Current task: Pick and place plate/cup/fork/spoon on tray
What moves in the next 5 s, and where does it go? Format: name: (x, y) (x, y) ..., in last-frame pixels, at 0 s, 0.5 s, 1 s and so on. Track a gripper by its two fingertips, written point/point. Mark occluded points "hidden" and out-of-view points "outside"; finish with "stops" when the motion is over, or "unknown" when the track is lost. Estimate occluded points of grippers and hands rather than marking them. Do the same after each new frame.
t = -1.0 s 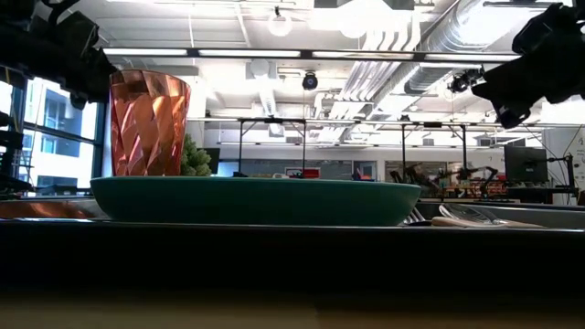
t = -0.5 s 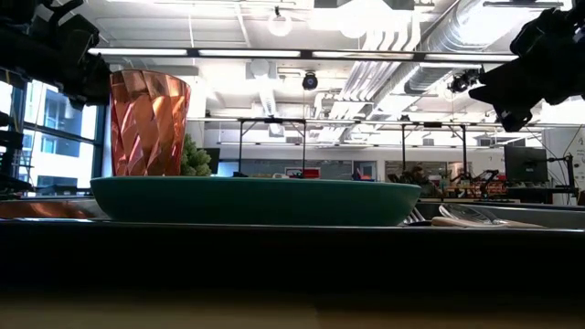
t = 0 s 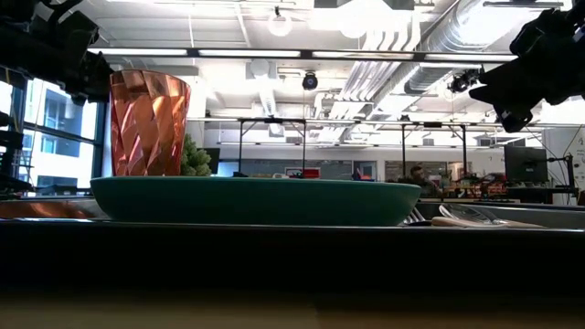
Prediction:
robot's left gripper: (141, 97)/(143, 94) (141, 97)/(143, 94) (140, 98)/(142, 96) (143, 76)/(147, 72) (157, 75)/(158, 69) (157, 91)/(160, 88) stops

